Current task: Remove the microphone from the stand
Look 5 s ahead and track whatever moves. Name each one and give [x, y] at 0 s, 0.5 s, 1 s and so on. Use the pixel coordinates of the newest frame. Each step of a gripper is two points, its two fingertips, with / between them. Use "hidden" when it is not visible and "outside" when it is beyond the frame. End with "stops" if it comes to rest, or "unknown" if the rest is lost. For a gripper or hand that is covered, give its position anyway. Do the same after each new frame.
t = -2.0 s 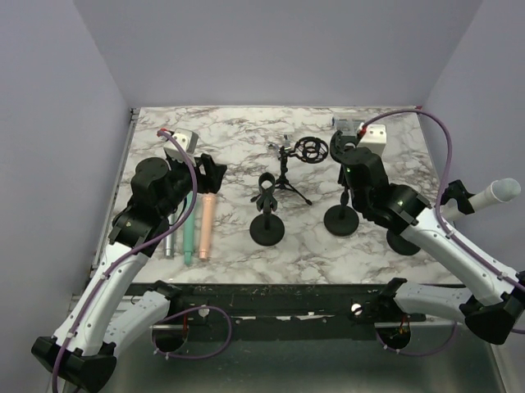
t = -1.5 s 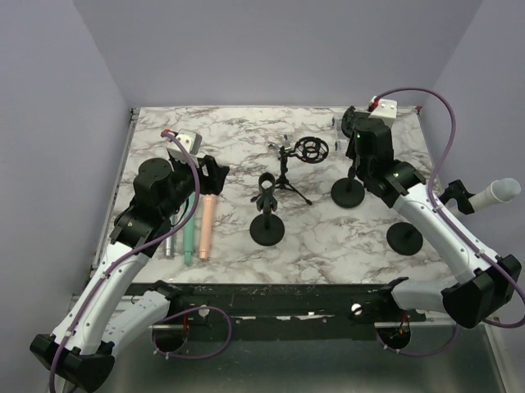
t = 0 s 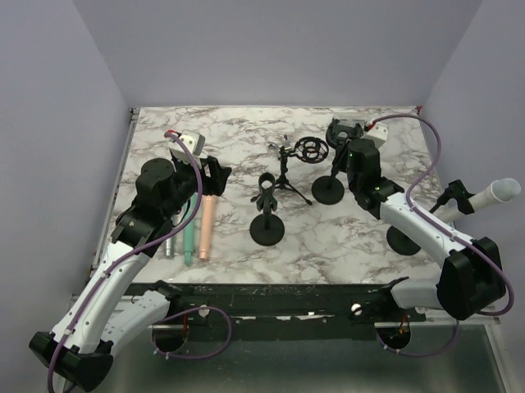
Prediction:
white microphone: [479, 201] [479, 201] [479, 201] [479, 201] [479, 201] [479, 201] [479, 200] [477, 199] [466, 188] [444, 181] [404, 174]
black round-base stand with spring clip: [427, 219] [427, 219] [427, 219] [427, 219] [427, 219] [427, 219] [427, 219] [427, 219] [414, 211] [394, 206] [362, 204]
robot's left gripper: [209, 160]/[230, 167] [210, 160]/[231, 168] [210, 160]/[231, 168] [211, 161]/[232, 169] [214, 163]/[235, 172] [214, 163]/[235, 173] stops
robot's right gripper: [341, 152]/[352, 155] [339, 155]/[350, 158] [336, 145]/[361, 150] [372, 160]/[402, 168] [400, 188]/[429, 205] [410, 191]/[437, 211] [418, 187]/[443, 208] [425, 185]/[446, 205] [424, 188]/[431, 193] [405, 184]/[408, 186] [374, 181]/[378, 182]

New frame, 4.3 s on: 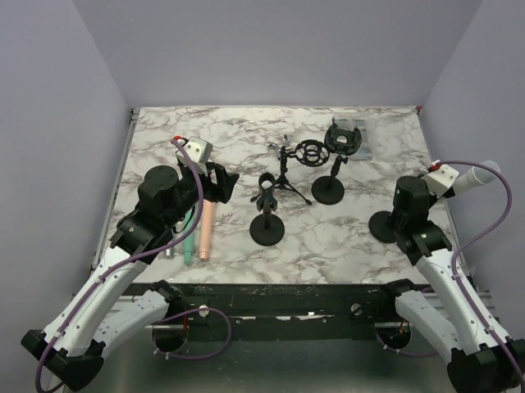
white microphone: [460, 183] [420, 176] [380, 169] [368, 168] [364, 168] [359, 168] [361, 176] stops
black round-base stand with spring clip: [407, 207] [375, 205] [343, 203] [334, 202] [332, 202] stops
robot's right gripper: [418, 188]/[421, 190] [390, 180]/[394, 182] [344, 183]/[348, 183] [323, 189]/[336, 191] [315, 188]/[343, 188] [307, 189]/[336, 186] [313, 162]/[344, 155] [367, 140]/[404, 144] [369, 152]/[407, 160] [362, 147]/[399, 156] [356, 150]/[384, 155]

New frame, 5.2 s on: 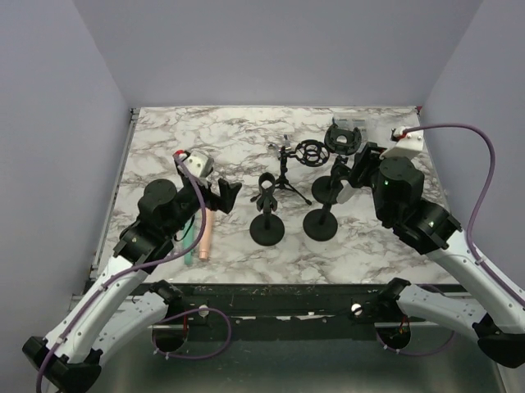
white microphone: [362, 178] [360, 177] [356, 177] [355, 177] [354, 177] [367, 175] [386, 176] [391, 178] [379, 183] [339, 197] [314, 204]
robot's left gripper: [215, 169]/[242, 183] [267, 177]/[282, 205] [310, 154]/[324, 185] [331, 149]/[342, 179] [338, 167]/[340, 175] [338, 169]/[339, 176] [336, 167]/[339, 175] [328, 162]/[342, 187] [312, 155]/[330, 180] [320, 189]/[331, 211] [328, 203]/[331, 210]
robot's right gripper: [359, 153]/[379, 157] [355, 155]/[373, 157] [349, 154]/[367, 155] [349, 155]/[367, 155] [348, 155]/[366, 155] [350, 155]/[369, 155] [385, 154]/[404, 157] [385, 158]/[405, 160] [374, 164]/[392, 163] [325, 181]/[336, 174] [313, 187]/[323, 180]

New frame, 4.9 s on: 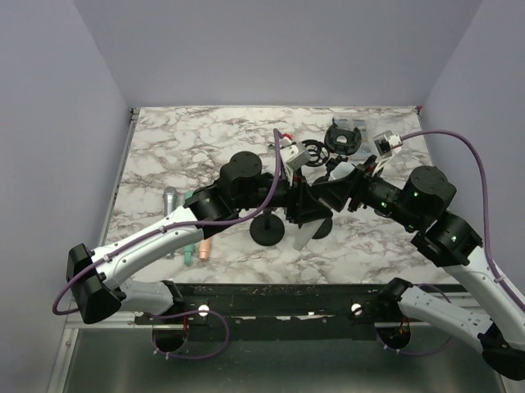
white microphone: [325, 204] [268, 206] [212, 207] [212, 216] [222, 222] [225, 223] [226, 223] [226, 224] [226, 224] [224, 225] [221, 225]
robot's left gripper: [328, 203]/[331, 209] [288, 207]/[294, 215] [202, 198]/[212, 200] [215, 217]/[224, 218] [223, 220]/[231, 220] [226, 222]/[235, 222] [227, 222]/[236, 221] [227, 220]/[240, 218] [212, 202]/[231, 201] [179, 160]/[206, 166] [186, 172]/[214, 180]
robot's right gripper: [313, 187]/[322, 180] [330, 179]/[353, 170] [342, 171]/[369, 165] [342, 172]/[369, 166] [342, 175]/[371, 169] [339, 174]/[367, 169] [337, 174]/[366, 169] [337, 174]/[365, 169] [337, 177]/[366, 172] [334, 175]/[360, 172] [323, 164]/[340, 162]

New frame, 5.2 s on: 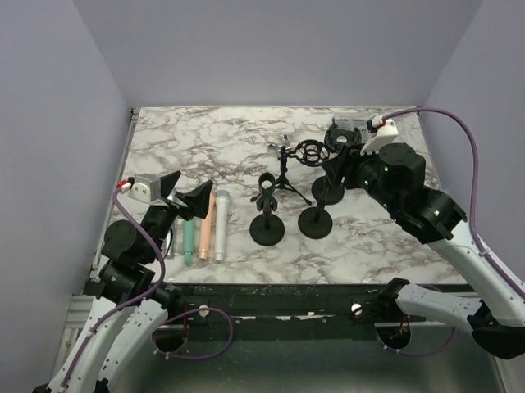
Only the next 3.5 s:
robot's left gripper: [181, 171]/[211, 179] [179, 171]/[209, 180] [179, 171]/[209, 180] [178, 171]/[208, 180] [178, 171]/[208, 180] [179, 171]/[209, 178] [163, 177]/[194, 183] [110, 199]/[144, 203]
robot's right gripper: [324, 162]/[340, 160] [322, 165]/[336, 164] [323, 172]/[336, 172] [319, 189]/[330, 189] [317, 187]/[332, 186] [342, 172]/[373, 171] [395, 177]/[427, 180] [432, 180]/[463, 185]

